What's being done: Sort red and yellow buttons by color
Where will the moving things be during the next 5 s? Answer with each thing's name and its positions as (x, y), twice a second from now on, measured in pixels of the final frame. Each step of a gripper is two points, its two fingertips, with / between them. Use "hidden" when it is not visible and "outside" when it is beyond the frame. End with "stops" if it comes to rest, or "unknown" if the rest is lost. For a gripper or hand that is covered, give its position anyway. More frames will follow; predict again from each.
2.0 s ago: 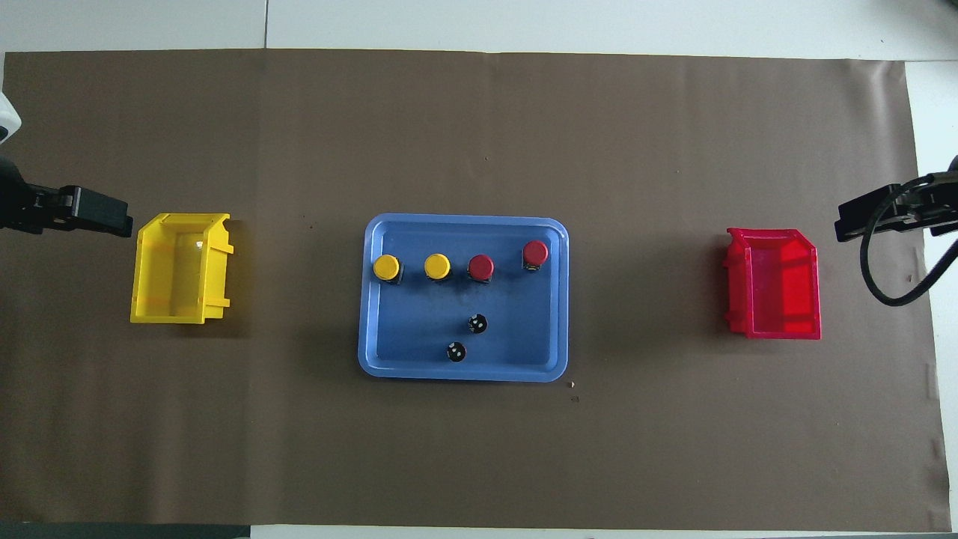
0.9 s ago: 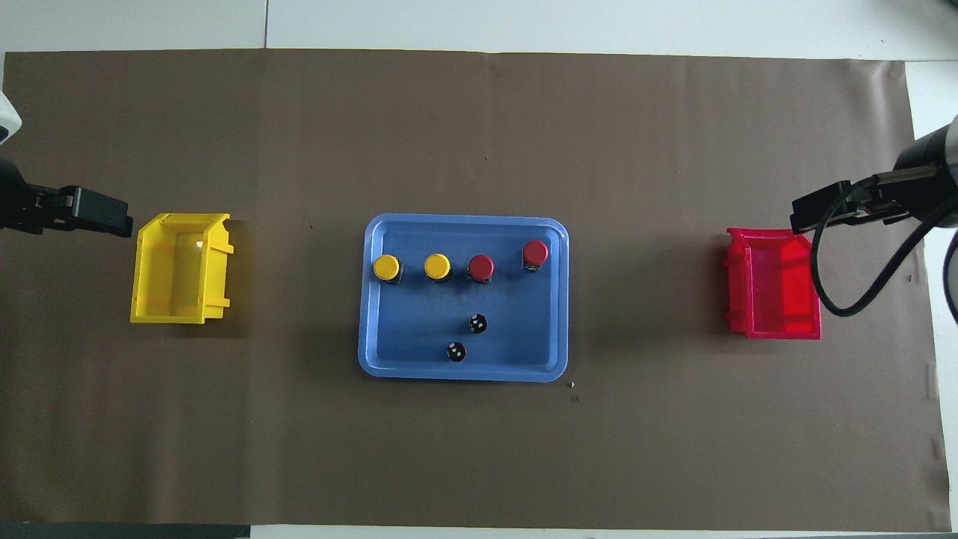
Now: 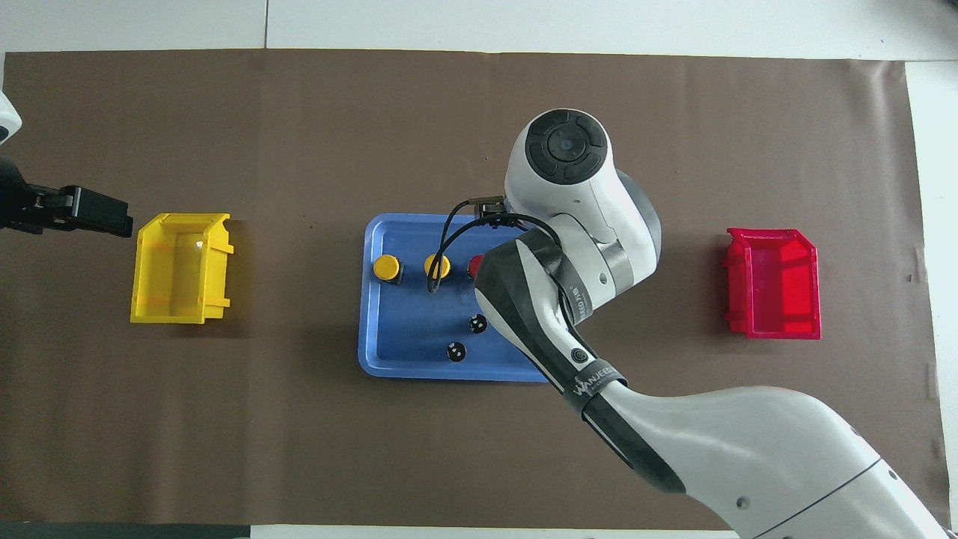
red push button: hidden (534, 255) (534, 255) (573, 255) (705, 261) (781, 286) (773, 298) stops
yellow push button: (386, 268) (386, 268) (386, 268) (386, 268) (386, 268) (386, 268) hidden (287, 252) (168, 249) (171, 275) (177, 292)
robot's left gripper: (122, 225)/(38, 223) (122, 225)/(38, 223) (122, 225)/(38, 223) (140, 227)/(57, 222) (334, 238)/(271, 242) (405, 257)/(356, 263) (397, 266)/(371, 270) (357, 252)/(329, 255) (155, 242)/(125, 241) (163, 272)/(136, 271) (180, 291)/(155, 291)
robot's right gripper: (555, 220)/(499, 222) (565, 246)/(515, 248) (561, 252)/(522, 254) (558, 245)/(535, 247) (769, 252)/(739, 259) (811, 276)/(786, 284) (797, 291)/(774, 298) (807, 293)/(766, 306) (772, 222)/(706, 238) (534, 228)/(471, 228) (509, 243)/(459, 242)

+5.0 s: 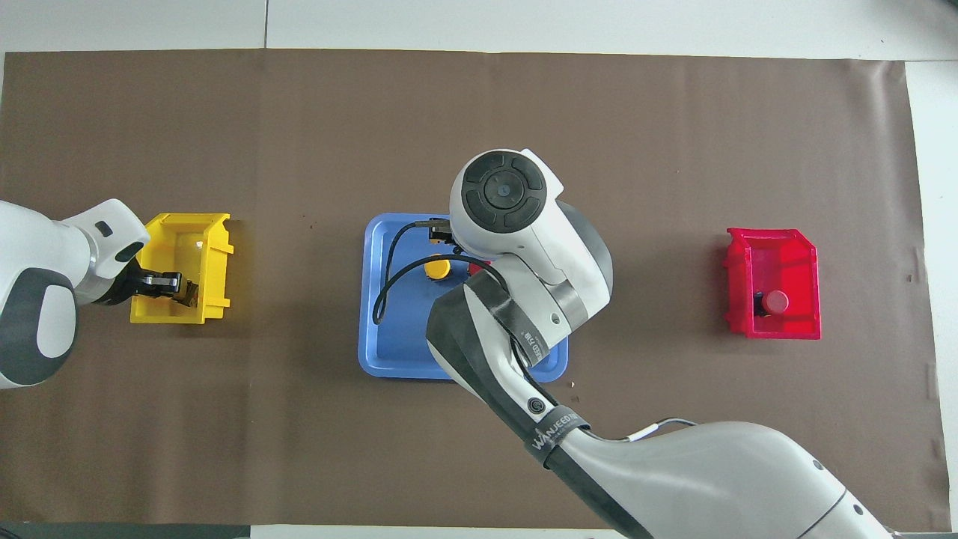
red push button: (481, 268) hidden hidden hidden (731, 247) (772, 256) stops
yellow push button: (437, 266) (437, 266) (437, 266) (437, 266) (437, 266) (437, 266) hidden hidden (214, 210) (168, 237) (176, 248)
robot's left gripper: (179, 290)/(155, 290) (173, 274)/(128, 273) (131, 226)/(53, 221) (170, 222)/(95, 220) (412, 253)/(351, 263) (447, 260)/(391, 270) (452, 258)/(414, 267) (405, 230)/(379, 236) (170, 191)/(139, 191) (159, 229)/(132, 228) (179, 246)/(154, 244)
robot's right gripper: (509, 242)/(458, 241) (512, 260)/(468, 259) (507, 262)/(469, 262) (533, 247)/(507, 250) (819, 233)/(791, 242) (820, 242)/(796, 252) (797, 248)/(773, 256) (795, 251)/(762, 264) (860, 226)/(798, 251) outside/(893, 244) outside/(882, 242)

